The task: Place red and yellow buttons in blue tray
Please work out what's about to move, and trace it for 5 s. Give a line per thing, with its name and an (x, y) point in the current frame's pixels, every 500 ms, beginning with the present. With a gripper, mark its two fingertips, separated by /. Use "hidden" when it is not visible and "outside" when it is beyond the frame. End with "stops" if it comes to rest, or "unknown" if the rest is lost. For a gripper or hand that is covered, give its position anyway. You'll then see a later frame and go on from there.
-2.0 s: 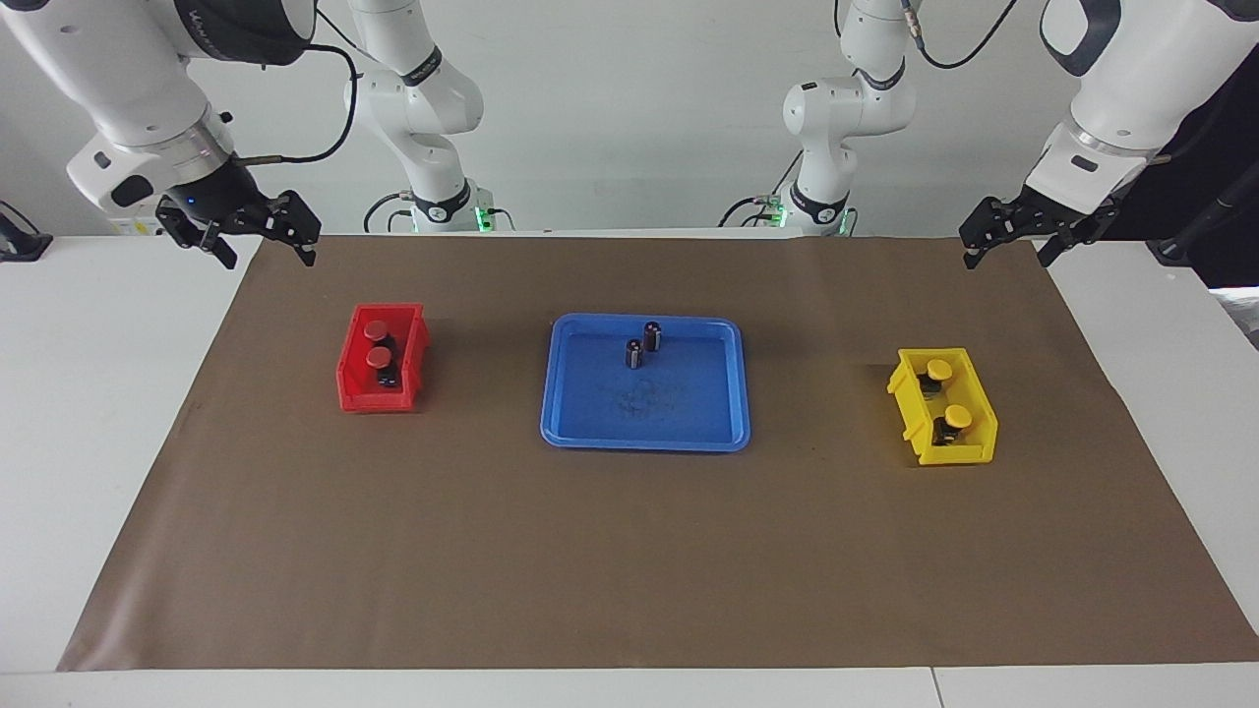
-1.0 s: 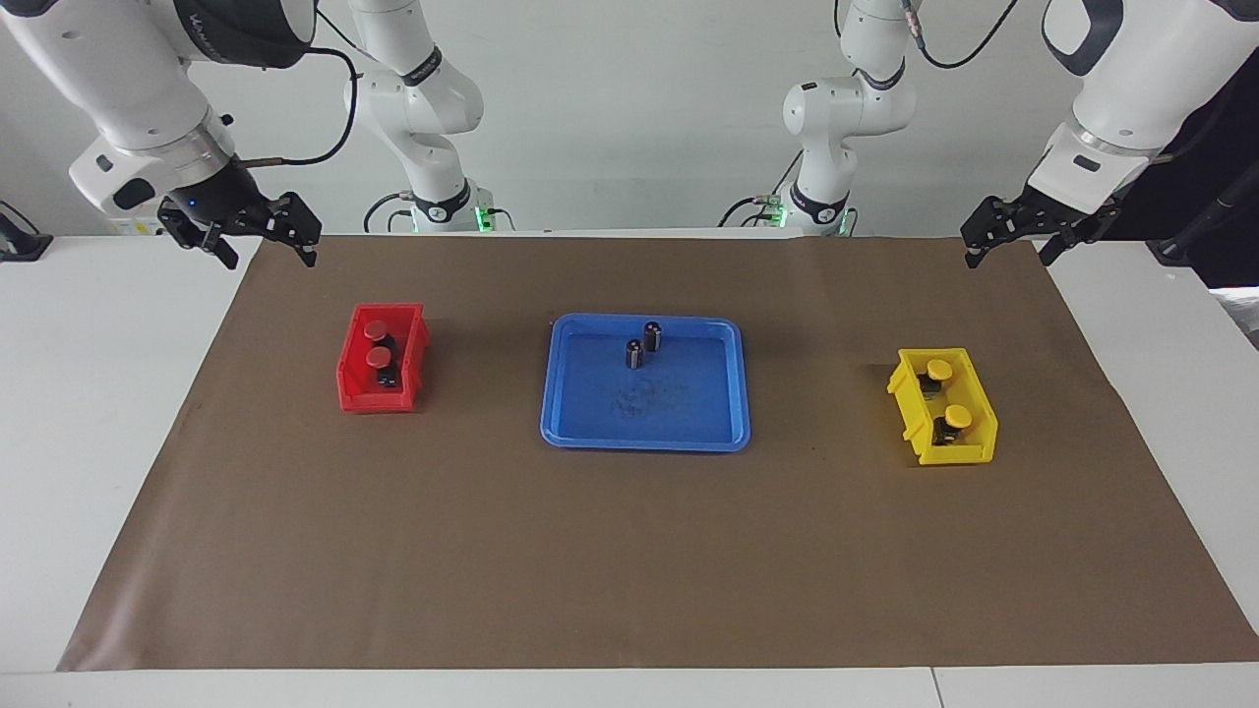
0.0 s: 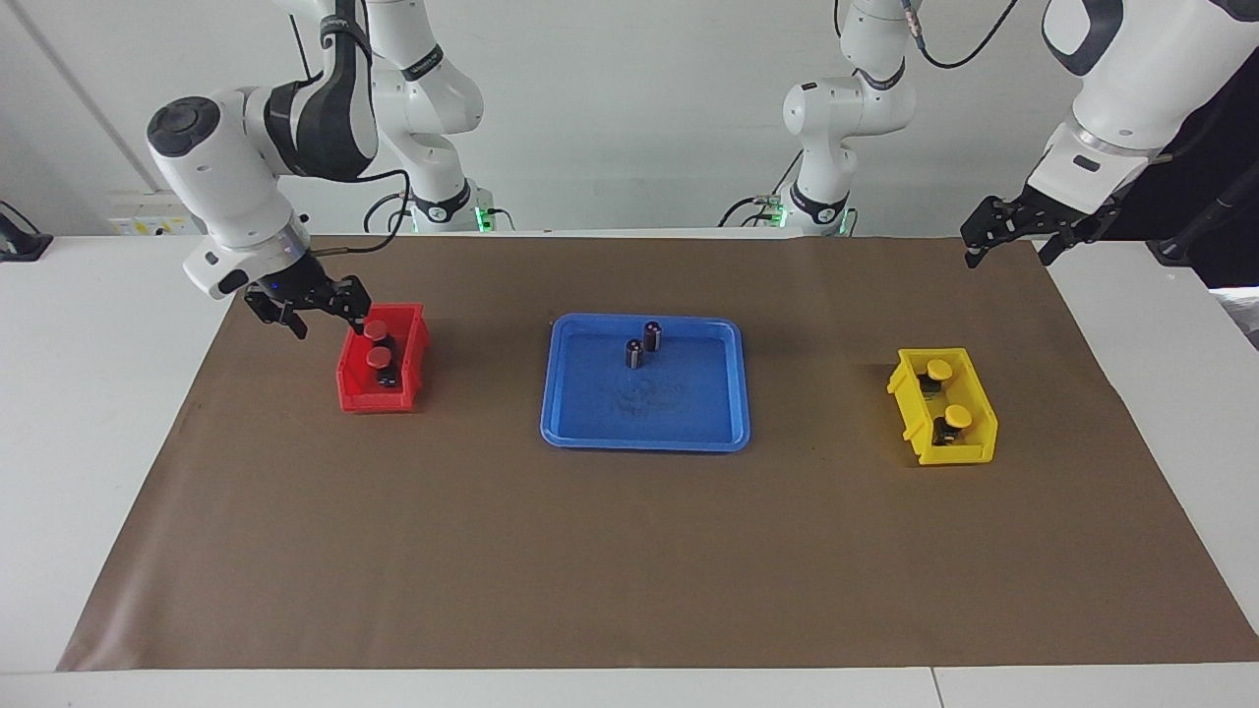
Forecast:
red push button: (384, 366) (384, 366) (384, 366) (384, 366) (384, 366) (378, 362) (402, 356) (547, 378) (641, 400) stops
robot's left gripper: (976, 262)/(1045, 259) (976, 262)/(1045, 259) (976, 262)/(1045, 259) (976, 262)/(1045, 259) (976, 262)/(1045, 259) (976, 262)/(1045, 259) (976, 262)/(1045, 259) (976, 262)/(1045, 259) (976, 262)/(1045, 259) (975, 262)/(1044, 259) (976, 302)/(1042, 298)
robot's right gripper: (304, 334)/(358, 331) (342, 362)/(383, 359) (355, 367)/(390, 364) (360, 367)/(394, 364) (364, 366)/(395, 363) (364, 360)/(388, 358) (362, 350)/(390, 347) (550, 371)/(577, 371) (628, 401)/(652, 401) (629, 400)/(657, 400) (588, 404)/(635, 406)

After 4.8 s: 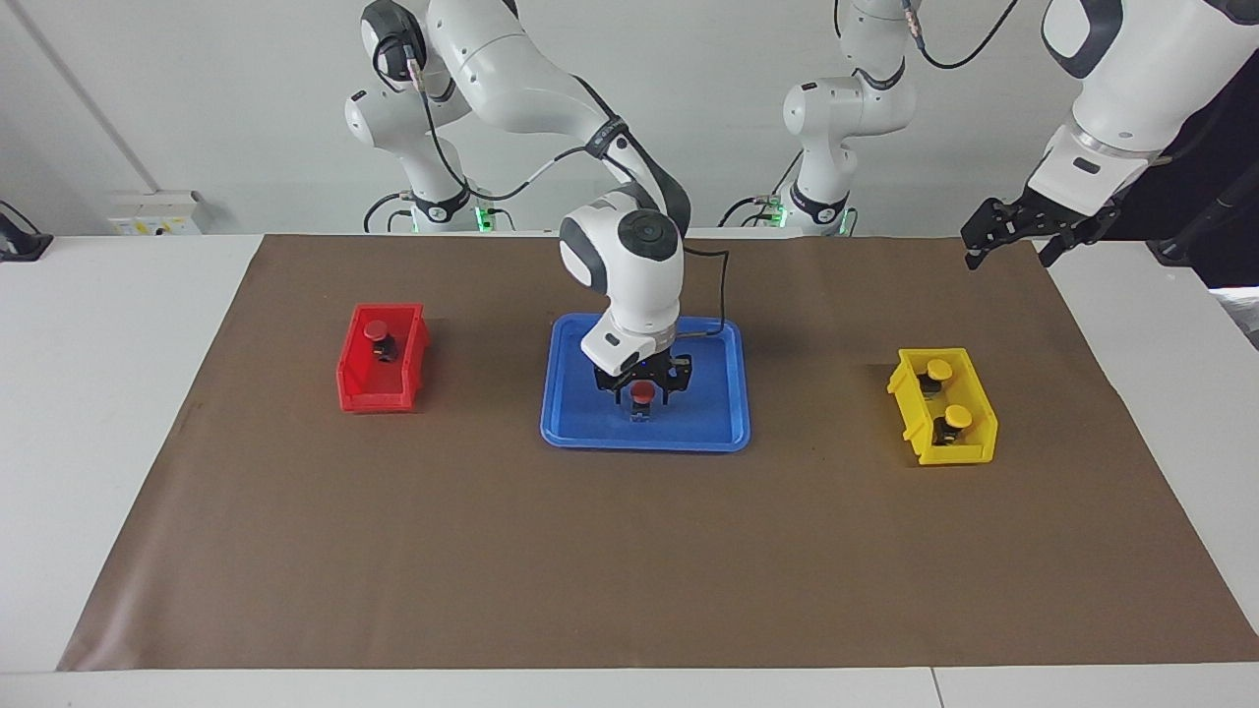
red push button: (380, 340) (380, 340) (380, 340) (380, 340) (380, 340) (380, 340) (380, 340) (369, 335) (412, 343) (497, 363) (548, 375)
yellow push button: (952, 423) (952, 423) (952, 423) (952, 423) (964, 417) (880, 396) (759, 378) (697, 383) (683, 397) stops
robot's left gripper: (977, 265)/(1045, 262) (950, 357)/(1009, 354) (941, 410)/(983, 408) (941, 419)/(979, 417) (949, 420)/(973, 418) (929, 380)/(956, 376) (731, 370)/(755, 366) (684, 375)/(707, 371) (673, 400)/(695, 396) (666, 400)/(706, 391) (726, 356)/(783, 347)
robot's right gripper: (619, 401)/(662, 402) (475, 377)/(526, 378) (349, 340)/(395, 334) (361, 339)/(401, 329) (362, 344)/(399, 330) (366, 343)/(401, 328) (367, 338)/(391, 328) (355, 333)/(378, 324) (390, 339)/(417, 332) (490, 352)/(516, 349) (535, 368)/(561, 366)

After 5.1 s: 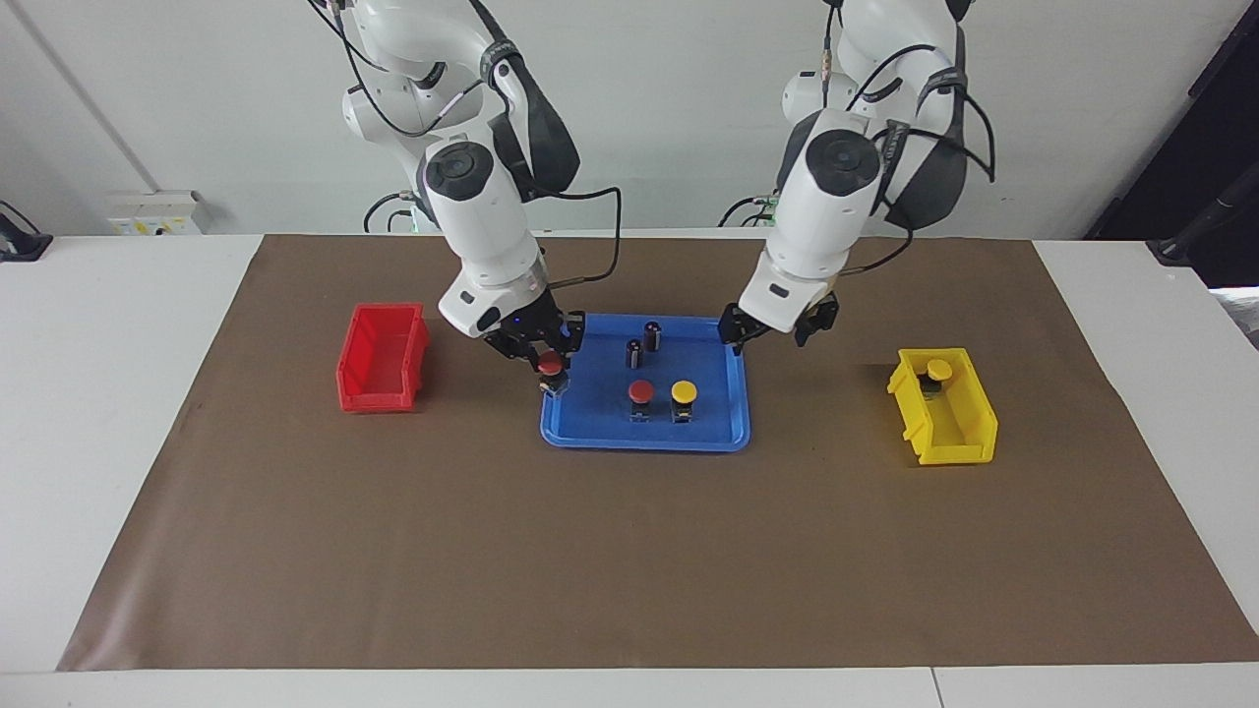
red push button: (551, 376) (575, 382) (582, 388) stops
yellow push button: (934, 376) (934, 376) (934, 376) (934, 376) (934, 376) (942, 370) (954, 362) (961, 355) (773, 373) (731, 389) (725, 394)
robot's left gripper: (741, 351)/(799, 342) (899, 290)/(964, 292) (955, 292)/(1020, 295) (959, 352)/(1007, 352) (941, 376)/(976, 375) (927, 378)/(959, 377) (934, 381)/(957, 380) (965, 348)/(991, 345) (759, 368)/(783, 364) (721, 385)/(744, 382) (715, 392)/(738, 388)
robot's right gripper: (540, 368)/(565, 366) (564, 378)/(587, 371) (568, 384)/(591, 376) (560, 394)/(607, 377) (437, 371)/(503, 358) (314, 308)/(388, 305) (252, 271)/(324, 270) stops

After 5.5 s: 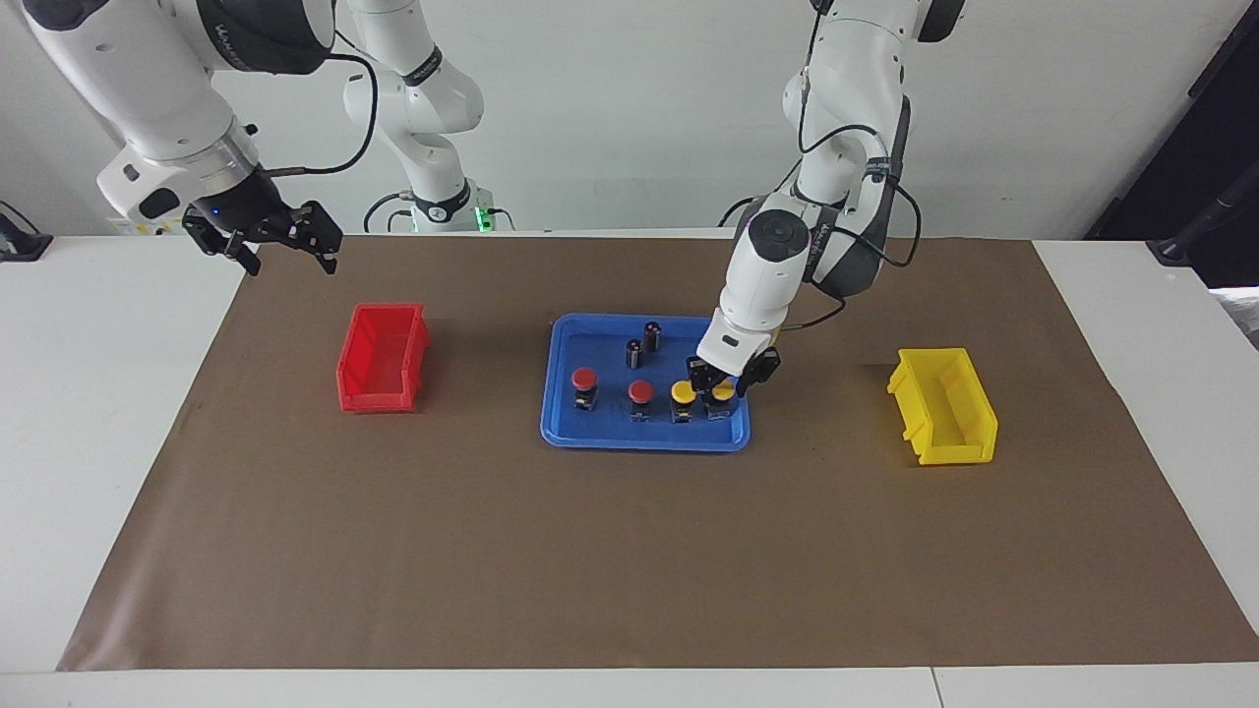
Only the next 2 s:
robot's left gripper: (705, 399)/(736, 395) (718, 389)/(771, 379) (805, 334)/(865, 328) (942, 280)/(1004, 277) (965, 254)/(1030, 252)

